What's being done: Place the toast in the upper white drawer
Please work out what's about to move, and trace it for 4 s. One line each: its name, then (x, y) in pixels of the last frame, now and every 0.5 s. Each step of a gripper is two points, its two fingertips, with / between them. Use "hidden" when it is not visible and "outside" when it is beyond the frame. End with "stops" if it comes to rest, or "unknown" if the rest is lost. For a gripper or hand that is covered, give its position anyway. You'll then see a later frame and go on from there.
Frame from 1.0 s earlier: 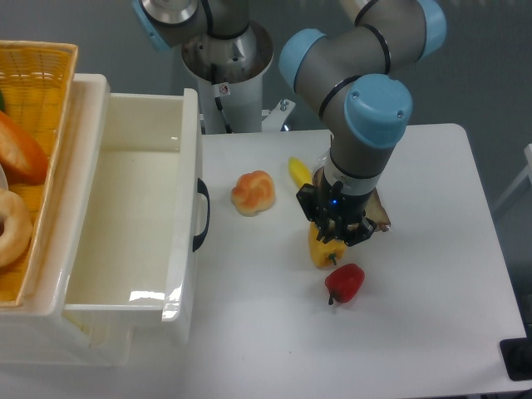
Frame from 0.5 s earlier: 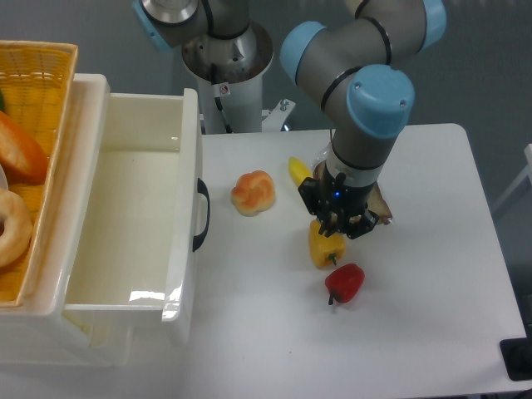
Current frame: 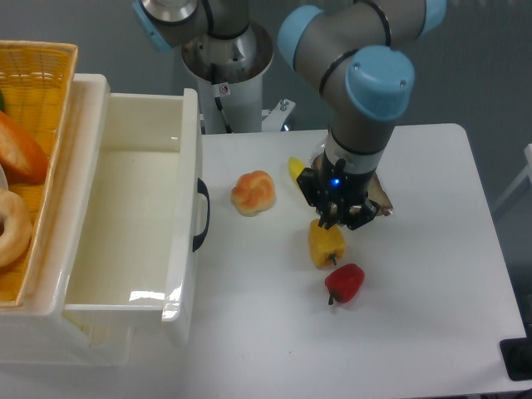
wrapped toast slice: (352, 184) (336, 174) (301, 154) (248, 149) (196, 162) (165, 174) (148, 178) (141, 220) (137, 243)
gripper: (328, 229)/(328, 229) (314, 224)/(314, 224) (284, 193)/(284, 193) (235, 175)/(235, 175) (165, 185)/(165, 185) (127, 189)/(127, 189) (110, 190)/(110, 190) (117, 201)/(86, 176) (156, 208)/(102, 166)

